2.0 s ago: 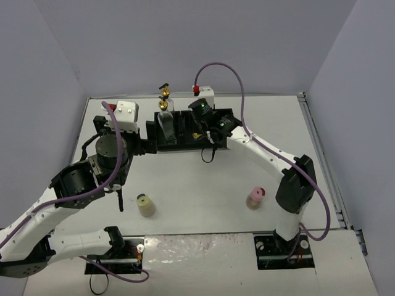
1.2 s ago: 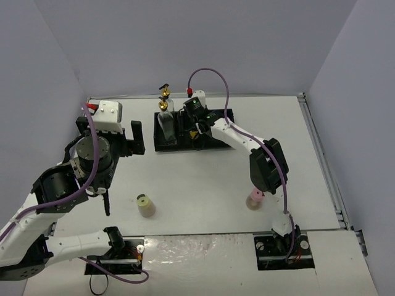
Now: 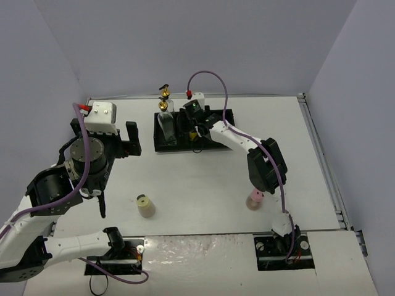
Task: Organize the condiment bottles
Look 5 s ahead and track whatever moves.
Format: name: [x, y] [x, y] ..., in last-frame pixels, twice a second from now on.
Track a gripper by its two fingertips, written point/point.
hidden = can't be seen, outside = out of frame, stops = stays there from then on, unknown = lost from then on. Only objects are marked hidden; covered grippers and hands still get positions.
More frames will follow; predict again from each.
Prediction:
yellow-lid spice jar: [146, 206] [146, 206] [146, 206] [146, 206] [146, 206] [146, 206] [146, 206] [146, 206] [169, 178] [202, 140] [222, 112]
robot's left gripper: [105, 128]/[135, 129] [106, 133]/[136, 134] [107, 136]/[136, 136] [98, 135]/[128, 134] [95, 135]/[125, 134] [90, 135]/[120, 134] stops
robot's right gripper: [186, 126]/[199, 124] [191, 123]/[209, 121] [170, 168]/[187, 159] [147, 196]/[163, 183] [130, 199]/[146, 185] [132, 204]/[147, 191] [134, 204]/[146, 194] [135, 208]/[147, 197] [142, 203]/[150, 196] [194, 134]/[204, 133] [221, 103]/[230, 105]

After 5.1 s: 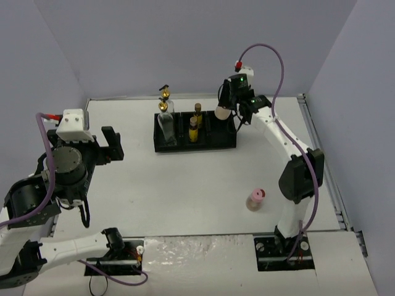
yellow-lid spice jar: [225, 108] [220, 117] [222, 119] stops
robot's left gripper: [89, 135]/[120, 133] [88, 134]/[119, 133] [88, 134]/[119, 132] [87, 133]/[118, 131] [85, 133]/[117, 132] [87, 136]/[118, 134] [100, 136]/[130, 136] [101, 137]/[130, 138] [99, 139]/[128, 140] stops
robot's right gripper: [221, 100]/[230, 102] [217, 110]/[225, 111] [219, 110]/[227, 111] [221, 114]/[228, 114] [217, 113]/[233, 113] [232, 121]/[252, 124] [244, 167]/[263, 174] [251, 178]/[268, 190] [243, 186]/[258, 197] [241, 191]/[252, 198] [240, 191]/[250, 197]

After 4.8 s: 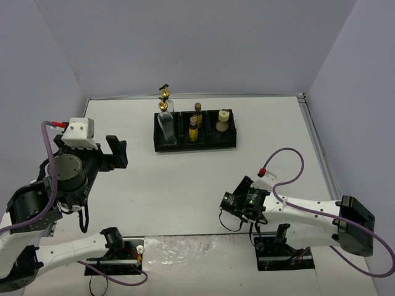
pink-lid spice jar: hidden hidden [228, 136] [220, 130] [220, 129] [221, 131] stops
robot's left gripper: [97, 140]/[126, 141] [97, 141]/[126, 141] [98, 141]/[127, 141] [95, 140]/[125, 140] [89, 138]/[119, 137] [85, 138]/[115, 137] [84, 138]/[115, 137] [84, 138]/[115, 137] [84, 138]/[115, 137] [89, 141]/[120, 140] [105, 136]/[135, 136]
robot's right gripper: [241, 191]/[251, 198] [231, 178]/[239, 182] [237, 137]/[246, 141] [219, 118]/[227, 120] [218, 118]/[227, 119] [218, 120]/[226, 121] [220, 124]/[228, 125] [216, 123]/[231, 125] [216, 119]/[233, 121] [222, 112]/[245, 116] [239, 124]/[263, 128]

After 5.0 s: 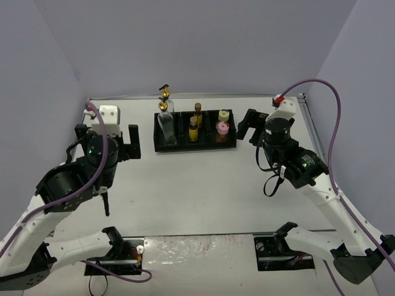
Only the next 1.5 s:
robot's left gripper: [105, 136]/[135, 136] [115, 127]/[141, 126] [119, 127]/[145, 127] [118, 128]/[144, 129]
robot's right gripper: [239, 124]/[263, 128] [238, 122]/[263, 126] [237, 119]/[262, 121] [240, 117]/[265, 119]

